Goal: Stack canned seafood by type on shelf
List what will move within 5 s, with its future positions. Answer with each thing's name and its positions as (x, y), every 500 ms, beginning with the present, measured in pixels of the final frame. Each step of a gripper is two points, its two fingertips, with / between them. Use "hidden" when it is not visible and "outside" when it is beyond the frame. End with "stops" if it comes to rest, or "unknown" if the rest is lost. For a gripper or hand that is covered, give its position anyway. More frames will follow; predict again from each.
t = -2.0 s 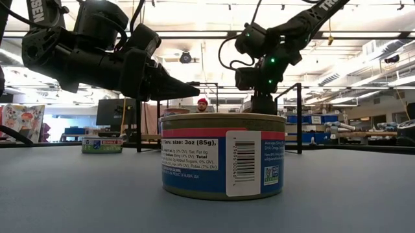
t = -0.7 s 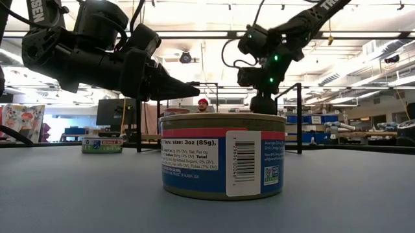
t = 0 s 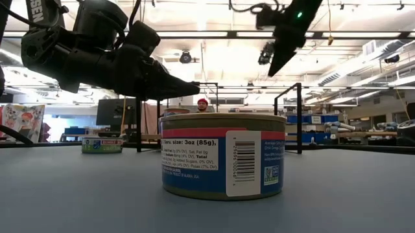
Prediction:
robot's left gripper: (199, 90)/(199, 90) (198, 89)/(198, 89) (197, 90)/(197, 90) (196, 96)/(196, 96) (196, 98)/(196, 98) stops
robot's right gripper: (269, 77)/(269, 77) (294, 56)/(293, 56) (326, 71)/(324, 73) outside/(413, 72) outside outside outside (401, 120)/(397, 122) outside outside outside

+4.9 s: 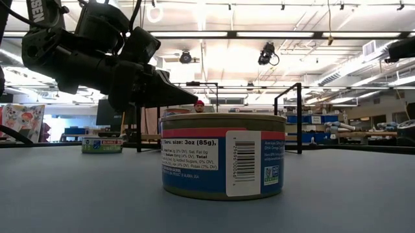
red seafood can: hidden hidden hidden (241, 90) (218, 98) (211, 113) (213, 115) stops
robot's left gripper: (197, 100)/(197, 100) (197, 100)/(197, 100) (196, 100)/(196, 100) (197, 99)/(197, 99) (197, 98)/(197, 98) (197, 98)/(197, 98) (197, 98)/(197, 98) (197, 98)/(197, 98) (197, 98)/(197, 98) (196, 88)/(196, 88) (201, 80)/(201, 80)
robot's right gripper: outside outside (305, 81)/(292, 75) (255, 89)/(249, 82) (222, 99)/(218, 90) (215, 111)/(211, 101) (222, 121)/(217, 106) (222, 121)/(217, 106) (219, 108)/(218, 95) (223, 84)/(222, 84) (240, 112)/(239, 112)

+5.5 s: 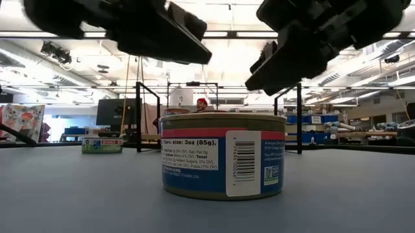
blue and pink salmon can: (223, 156) (223, 156) (223, 156) (225, 156) (227, 156) (227, 155) (220, 149) (212, 141) (219, 137) (225, 134) (230, 132)
robot's left gripper: (205, 56)/(205, 56) (158, 16)/(150, 14) (167, 83)/(150, 88) (165, 110)/(146, 119) (171, 115)/(151, 123) (177, 125)/(159, 134) (178, 127)/(177, 127) (196, 93)/(196, 93) (223, 78)/(223, 78) (236, 80)/(236, 80) (227, 81)/(228, 80)
robot's right gripper: (250, 84)/(250, 84) (255, 80)/(255, 80) (266, 77)/(265, 77) (269, 86)/(268, 86) (269, 86)/(268, 86) (271, 79)/(270, 80) (277, 39)/(276, 39) (290, 16)/(289, 17) (312, 44)/(296, 53) (286, 97)/(267, 92) (272, 90)/(257, 86)

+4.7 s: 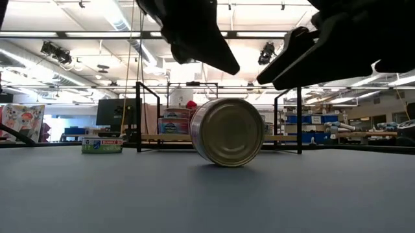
blue and pink salmon can: (227, 132) (232, 133) (233, 133) (225, 132) (224, 132) (223, 132) (222, 132) (218, 133) (202, 117) (176, 98) (173, 99)
robot's left gripper: (237, 70)/(237, 70) (224, 81)/(226, 78) (215, 97)/(225, 93) (224, 102)/(237, 96) (217, 104)/(234, 96) (212, 105)/(237, 90) (213, 111)/(238, 100) (207, 116)/(220, 114) (202, 110)/(208, 114) (175, 80)/(176, 91) (172, 85)/(172, 96)
robot's right gripper: (276, 88)/(260, 83) (269, 92)/(255, 87) (266, 98)/(254, 91) (266, 100)/(254, 92) (267, 101)/(255, 93) (266, 101)/(255, 93) (267, 102)/(255, 94) (267, 102)/(256, 94) (267, 103)/(256, 95) (260, 106)/(254, 99) (255, 111)/(255, 110)

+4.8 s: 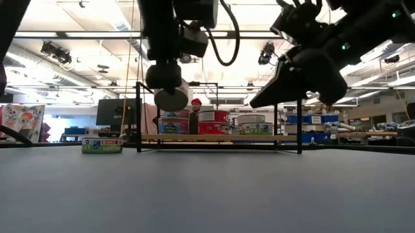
blue and pink salmon can: (171, 95) (175, 105) (175, 111) stops
robot's left gripper: (172, 82)/(172, 94) (178, 90)/(178, 101) (175, 96)/(175, 105) (177, 96)/(177, 108) (174, 100)/(172, 111) (175, 92)/(175, 102) (193, 80)/(193, 80) (187, 102)/(187, 102) (136, 109)/(136, 109) (98, 133)/(98, 133) (107, 130)/(107, 130)
robot's right gripper: (252, 105)/(252, 105) (257, 113)/(257, 113) (258, 114)/(258, 114) (258, 114)/(258, 114) (258, 115)/(258, 115) (260, 114)/(260, 114) (260, 114)/(260, 114) (258, 113)/(258, 113) (256, 111)/(255, 111) (253, 110)/(253, 109) (251, 110)/(251, 109)

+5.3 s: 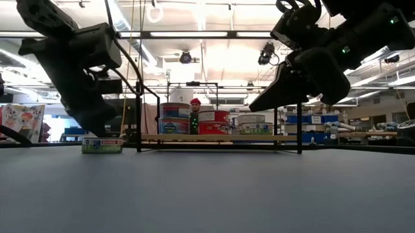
green Bumble Bee tuna can: (102, 145) (125, 147) (150, 148) (206, 150) (220, 151) (235, 153) (238, 153) (237, 153) (231, 147) (227, 129) (227, 129)
robot's left gripper: (104, 140)/(104, 140) (128, 139)/(128, 139) (151, 142)/(151, 142) (203, 146)/(203, 146) (241, 128)/(241, 128) (221, 114)/(221, 114) (213, 143)/(213, 143) (214, 142)/(214, 142) (222, 157)/(222, 157) (222, 159)/(222, 159) (220, 163)/(220, 163)
robot's right gripper: (251, 110)/(251, 109) (253, 110)/(253, 110) (250, 93)/(250, 93) (260, 82)/(260, 82) (277, 86)/(276, 86) (254, 84)/(253, 84) (273, 127)/(272, 127) (270, 145)/(269, 145) (254, 148)/(253, 148) (242, 104)/(241, 105) (240, 105)/(240, 106)

